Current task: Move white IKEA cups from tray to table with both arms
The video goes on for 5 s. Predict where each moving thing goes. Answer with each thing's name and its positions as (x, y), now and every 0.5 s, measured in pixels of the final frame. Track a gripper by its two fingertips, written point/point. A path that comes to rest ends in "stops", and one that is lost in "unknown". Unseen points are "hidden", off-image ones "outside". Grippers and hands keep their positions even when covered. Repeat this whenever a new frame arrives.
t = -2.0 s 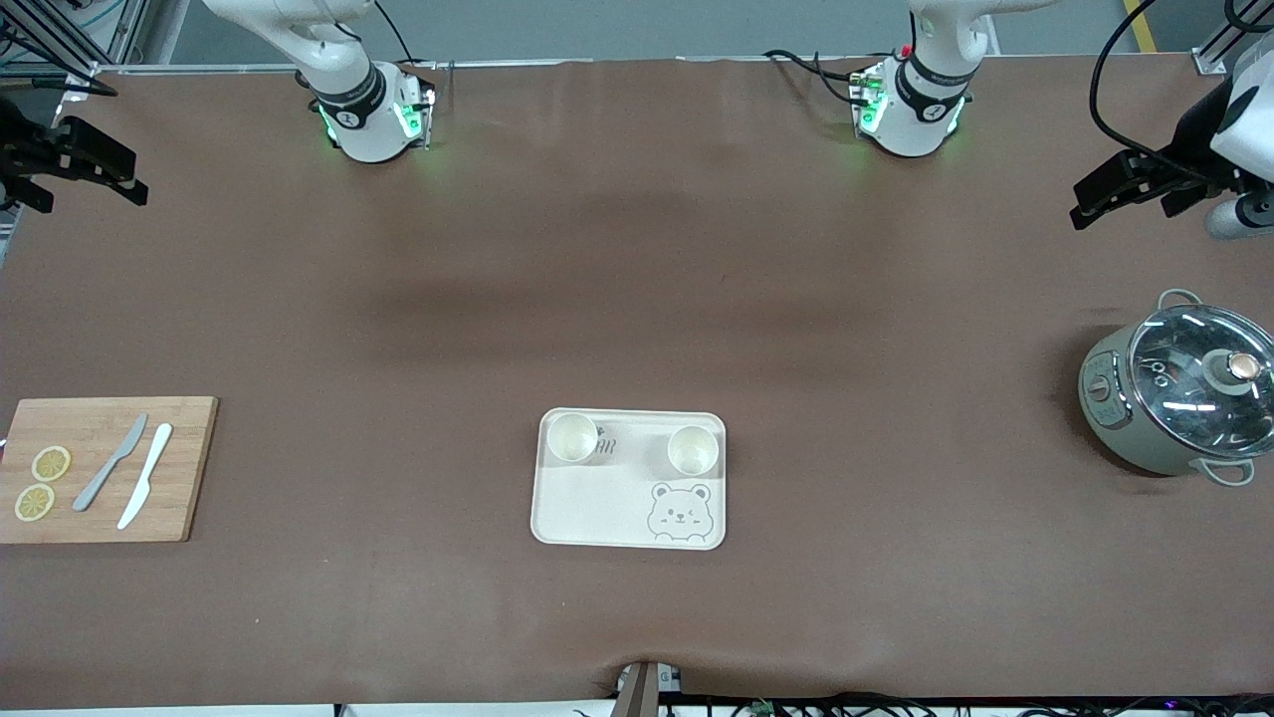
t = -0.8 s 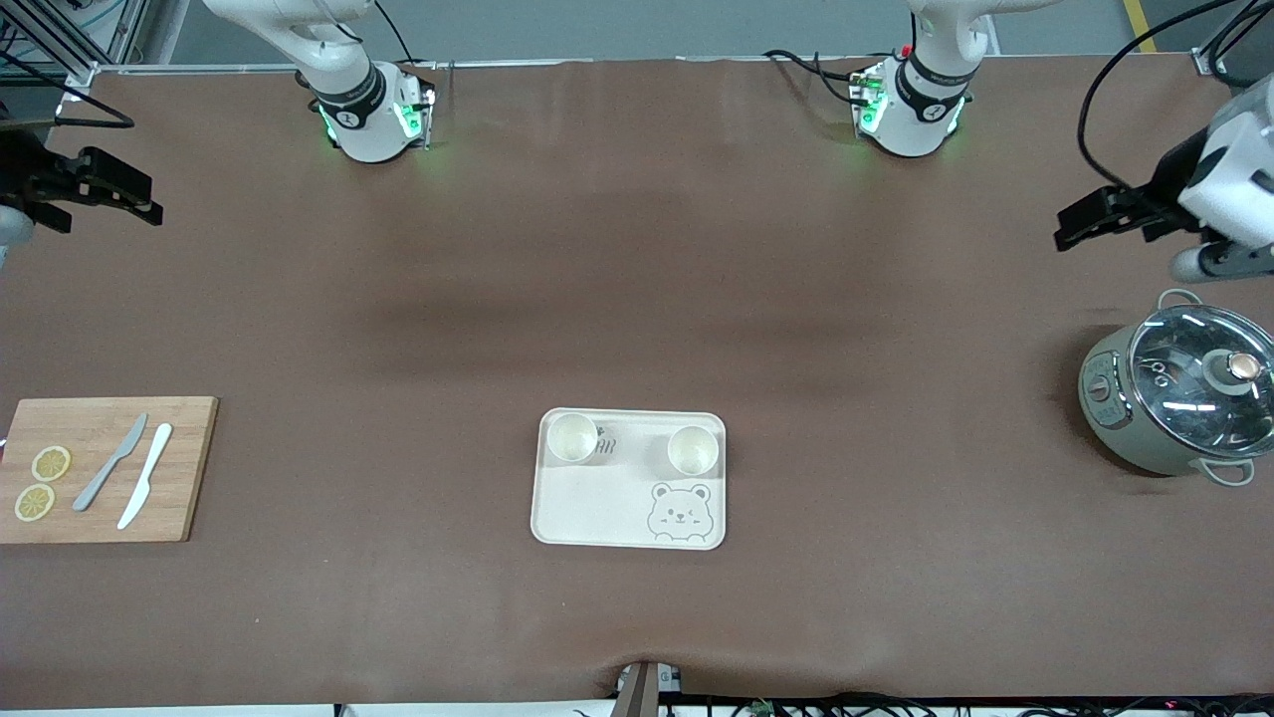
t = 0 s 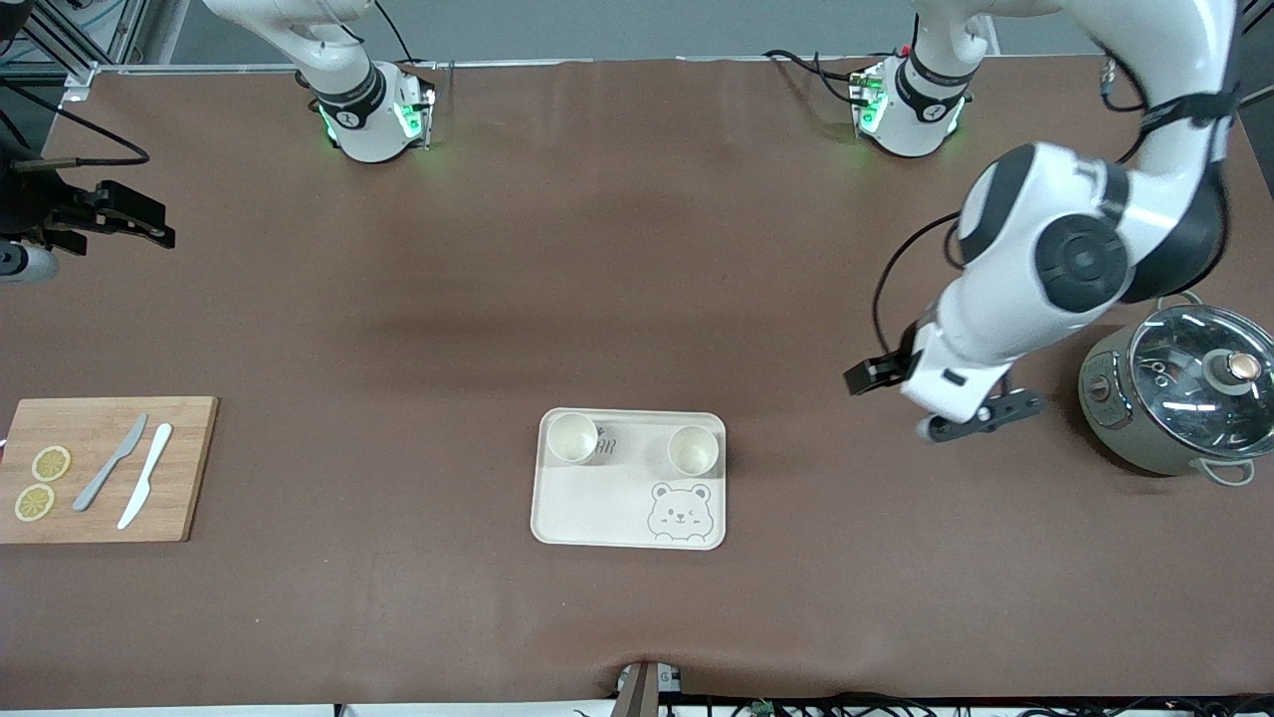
white cup: (573, 438) (573, 438) (573, 438) (573, 438) (573, 438) (573, 438) (573, 438) (573, 438) (572, 439) (555, 445) (474, 425)
white cup: (693, 450) (693, 450) (693, 450) (693, 450) (696, 456) (769, 482) (888, 488) (939, 476) (929, 463) (924, 446) (924, 446)
robot's left gripper: (854, 390)/(917, 371) (761, 441)/(813, 416) (697, 458)/(740, 435) (694, 450)/(720, 437) (707, 447)/(708, 446) (769, 483)/(770, 482) (912, 483)/(913, 482) (950, 458)/(951, 457) (941, 452)/(942, 450) (933, 435)/(935, 434) (945, 454)/(968, 426)
robot's right gripper: (89, 247)/(171, 240) (101, 264)/(177, 259) (183, 330)/(249, 328) (286, 374)/(343, 384) (396, 401)/(443, 428) (488, 408)/(525, 446) (519, 407)/(553, 447) (543, 408)/(572, 441) (560, 423)/(563, 426) (547, 431)/(548, 432) (454, 413)/(455, 413)

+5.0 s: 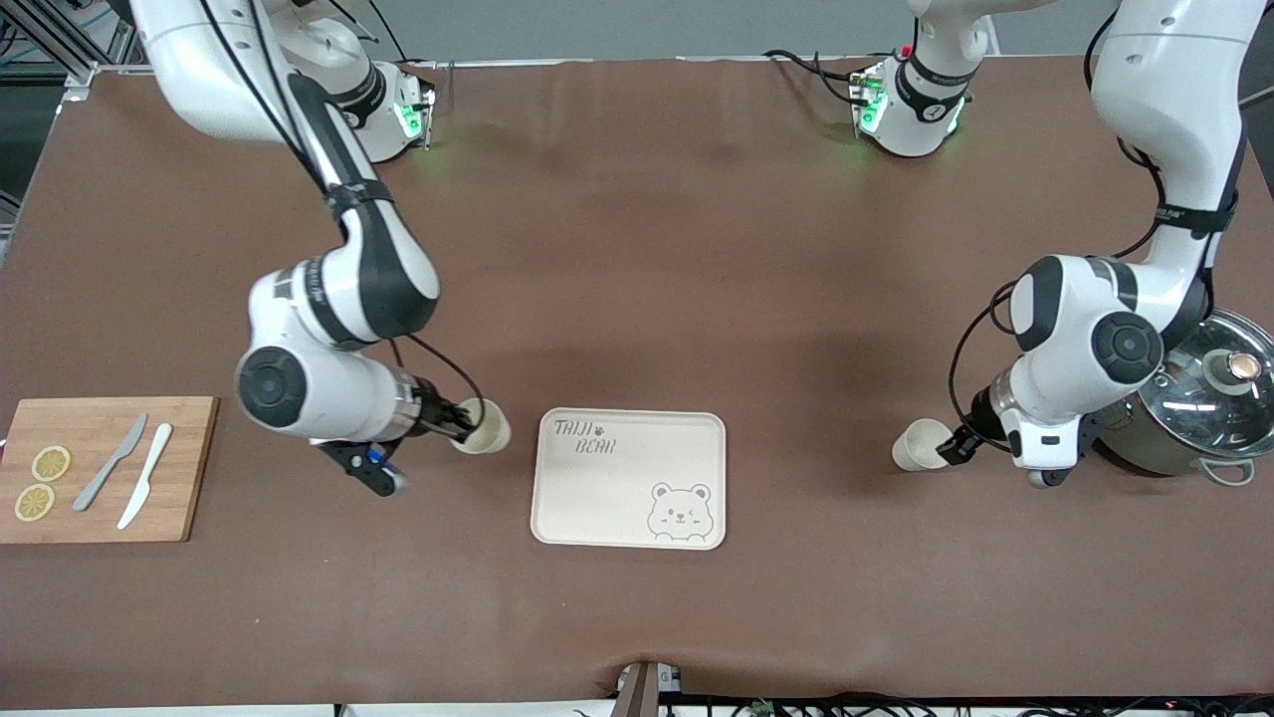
white cup: (480, 426) (361, 392) (289, 375) (275, 374) stops
robot's left gripper: (943, 453)/(965, 426) (998, 465)/(1040, 424) (1096, 449)/(1152, 419) (1138, 396)/(1208, 372) (1198, 375)/outside (1188, 343)/(1271, 322) (1136, 271)/(1220, 256) (1099, 225)/(1179, 214) (1069, 220)/(1152, 211) (1069, 230)/(1152, 222) (1069, 235)/(1151, 227)
robot's right gripper: (462, 413)/(463, 414) (339, 385)/(340, 386) (247, 371)/(248, 371) (253, 374)/(254, 374) (246, 370)/(259, 370) (173, 386)/(226, 382) (68, 418)/(146, 405) (14, 328)/(111, 324) (19, 221)/(116, 229) (14, 206)/(108, 210) (7, 207)/(99, 213)

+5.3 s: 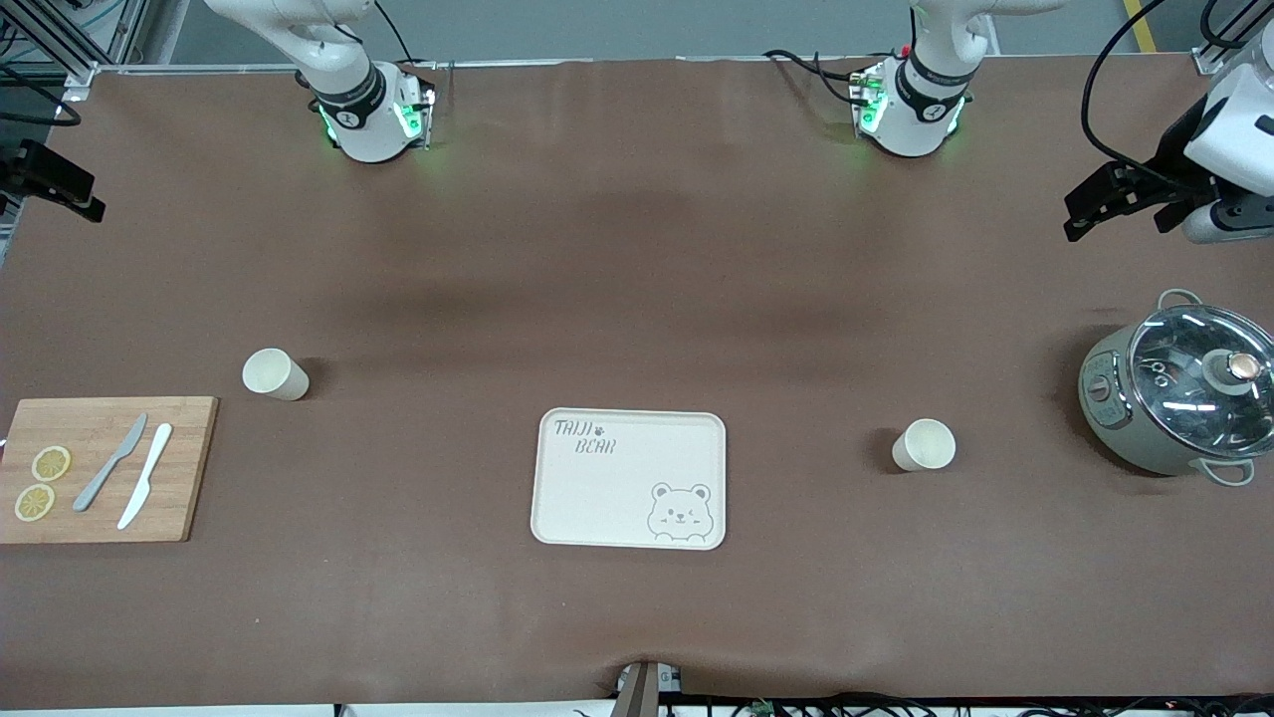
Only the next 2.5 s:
robot's left gripper: (1071, 236)/(1153, 227) (1079, 236)/(1162, 226) (1083, 238)/(1165, 228) (1096, 237)/(1179, 227) stops

